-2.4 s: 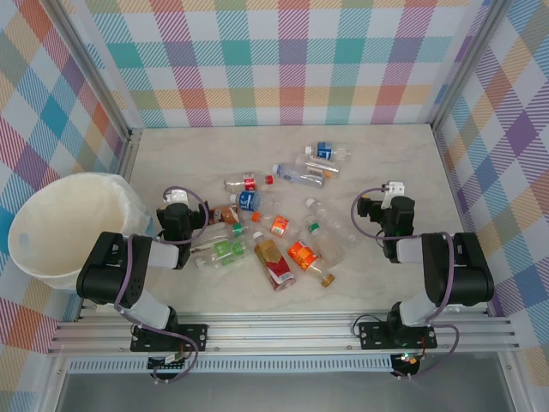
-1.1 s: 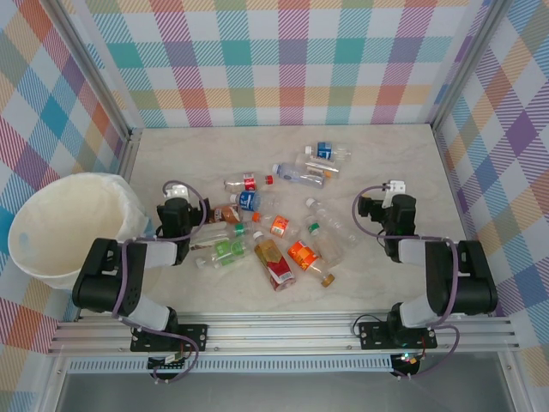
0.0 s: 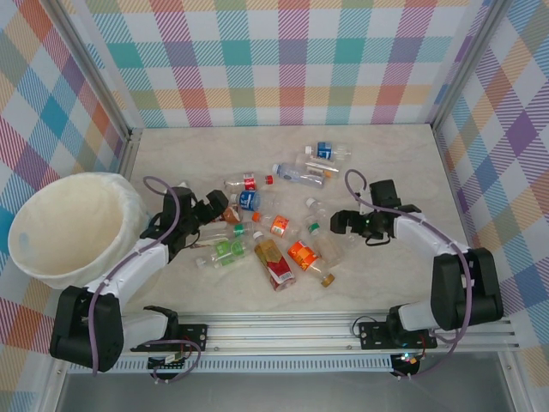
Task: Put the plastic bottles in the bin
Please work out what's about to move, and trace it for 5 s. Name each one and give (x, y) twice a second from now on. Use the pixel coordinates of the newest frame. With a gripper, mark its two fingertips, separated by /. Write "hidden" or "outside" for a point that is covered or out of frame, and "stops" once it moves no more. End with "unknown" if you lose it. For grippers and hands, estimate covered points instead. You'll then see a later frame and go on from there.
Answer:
clear unlabelled bottle with white cap: (333, 221) (332, 209) (331, 197) (315, 192) (287, 195) (272, 194) (248, 189) (153, 167) hidden hidden hidden
robot's left gripper: (200, 213)/(222, 198) (218, 209)/(238, 196) (242, 209)/(261, 198) (267, 201)/(283, 193) (271, 186)/(284, 180) (272, 180)/(279, 176) (245, 167)/(254, 164) (116, 128)/(137, 124) (20, 161)/(44, 150) (44, 212)/(61, 206) (41, 217)/(76, 204)
robot's right gripper: (333, 226)/(359, 230) (335, 230)/(359, 231) (341, 225)/(356, 224) (310, 220)/(321, 215) (285, 224)/(293, 218) (279, 227)/(288, 220) (287, 208)/(309, 189) (299, 200)/(327, 188) (295, 195)/(324, 184) (290, 193)/(317, 179) (290, 193)/(317, 180)

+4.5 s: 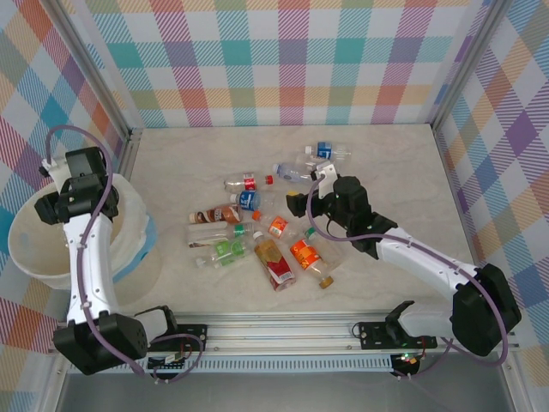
orange-label bottle with gold cap: (309, 259) (309, 259) (309, 259) (309, 259) (309, 256) (310, 253) (297, 242) (276, 231) (270, 224) (257, 214) (230, 197)
robot's left gripper: (42, 210)/(59, 204) (41, 217)/(75, 205) (65, 198)/(102, 174) (164, 164)/(188, 154) (199, 176)/(218, 168) (203, 181)/(220, 171) (216, 192)/(232, 180) (256, 200)/(274, 199) (266, 203)/(277, 204) (267, 200)/(276, 200) (235, 182)/(249, 182)
robot's right gripper: (290, 193)/(317, 179) (290, 193)/(317, 180) (293, 204)/(320, 196) (309, 246)/(331, 241) (312, 278)/(333, 271) (310, 281)/(328, 274) (307, 272)/(319, 267) (271, 249)/(282, 242) (261, 244)/(272, 236) (259, 240)/(277, 226) (273, 225)/(301, 211)

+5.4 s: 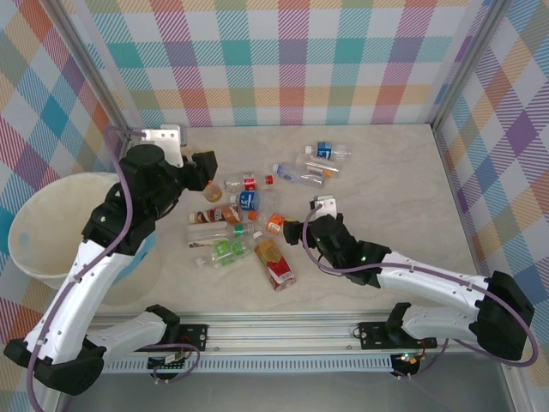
orange-label bottle with gold cap: (208, 183) (136, 167) hidden hidden (109, 232) (109, 233) (110, 234) hidden hidden hidden hidden
robot's left gripper: (189, 152)/(209, 152) (100, 140)/(128, 134) (47, 185)/(70, 170) (77, 225)/(89, 206) (77, 229)/(96, 196) (82, 207)/(103, 176) (127, 181)/(148, 157) (174, 166)/(196, 151) (196, 163)/(217, 151) (197, 166)/(218, 155) (211, 174)/(231, 161)
robot's right gripper: (289, 220)/(321, 215) (286, 220)/(316, 212) (279, 222)/(308, 210) (278, 221)/(307, 208) (279, 220)/(308, 208) (302, 198)/(330, 195) (311, 180)/(335, 175) (313, 231)/(334, 222) (330, 254)/(351, 240) (333, 258)/(348, 244) (329, 246)/(340, 234)

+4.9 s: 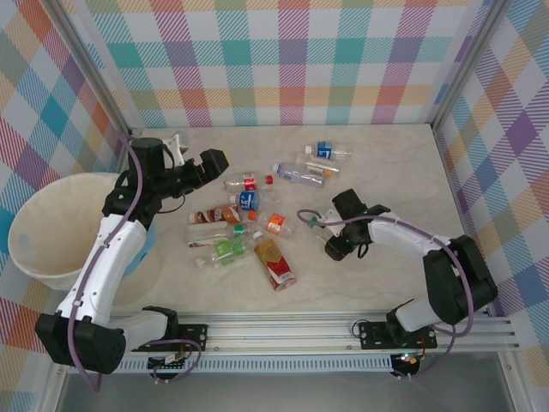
bottle with beige label and green neck band: (327, 234) (305, 219) (283, 204) (276, 204) (267, 203) (236, 178) (140, 156) hidden hidden hidden (106, 235)
robot's left gripper: (207, 173)/(228, 160) (234, 183)/(254, 171) (262, 194)/(282, 186) (271, 189)/(280, 186) (261, 184)/(271, 183) (224, 157)/(235, 156) (128, 133)/(146, 129) (43, 162)/(62, 153) (44, 204)/(59, 194) (47, 219)/(69, 202) (48, 211)/(83, 182)
robot's right gripper: (332, 251)/(343, 240) (311, 234)/(322, 221) (288, 224)/(297, 211) (279, 226)/(288, 211) (285, 222)/(304, 196) (305, 202)/(332, 189) (303, 200)/(330, 187) (298, 197)/(325, 183) (299, 196)/(326, 182) (299, 197)/(326, 182) (303, 192)/(332, 181)

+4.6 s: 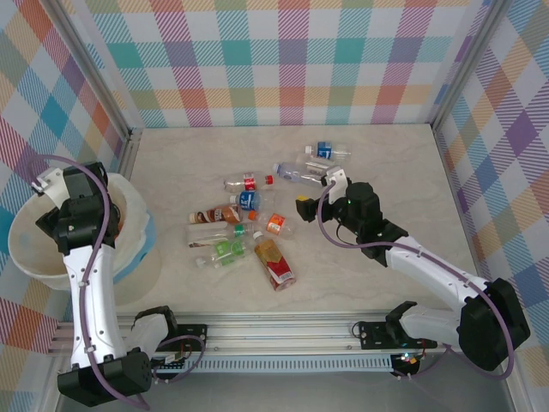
clear bottle with green neck band: (218, 233) (218, 233) (218, 233) (218, 233) (218, 233) (218, 233) (217, 232) (217, 230) (218, 228) (220, 224) (218, 203)
robot's left gripper: (48, 220)/(74, 199) (53, 206)/(90, 178) (138, 172)/(177, 162) (191, 199)/(223, 191) (198, 250)/(221, 227) (192, 245)/(207, 217) (194, 249)/(203, 223) (197, 237)/(202, 219) (191, 245)/(198, 219) (197, 240)/(203, 221) (192, 212)/(198, 192)
robot's right gripper: (299, 197)/(326, 182) (304, 191)/(333, 180) (306, 190)/(335, 180) (313, 188)/(343, 184) (313, 188)/(343, 185) (312, 189)/(342, 185) (312, 191)/(342, 187) (311, 192)/(341, 188) (312, 194)/(342, 190) stops

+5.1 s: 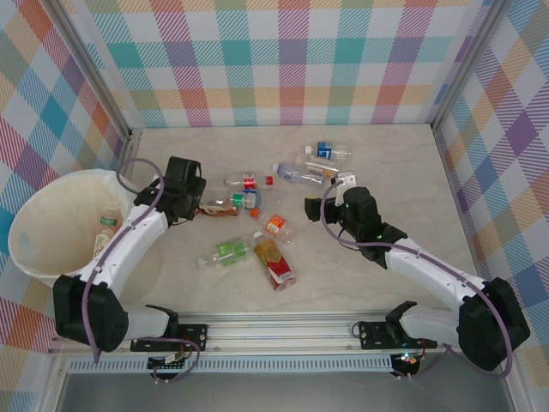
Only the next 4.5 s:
clear bottle with green neck band: (217, 199) (172, 165) (113, 163) hidden (83, 218) hidden hidden (97, 248) stops
robot's left gripper: (190, 205)/(197, 186) (136, 151)/(154, 134) (55, 145)/(83, 129) (28, 172)/(55, 157) (43, 215)/(60, 197) (51, 225)/(77, 190) (93, 200)/(117, 168) (197, 194)/(225, 179) (224, 234)/(252, 228) (224, 235)/(252, 244)
robot's right gripper: (310, 198)/(339, 192) (304, 192)/(334, 186) (297, 190)/(325, 184) (297, 188)/(325, 183) (303, 190)/(332, 185) stops

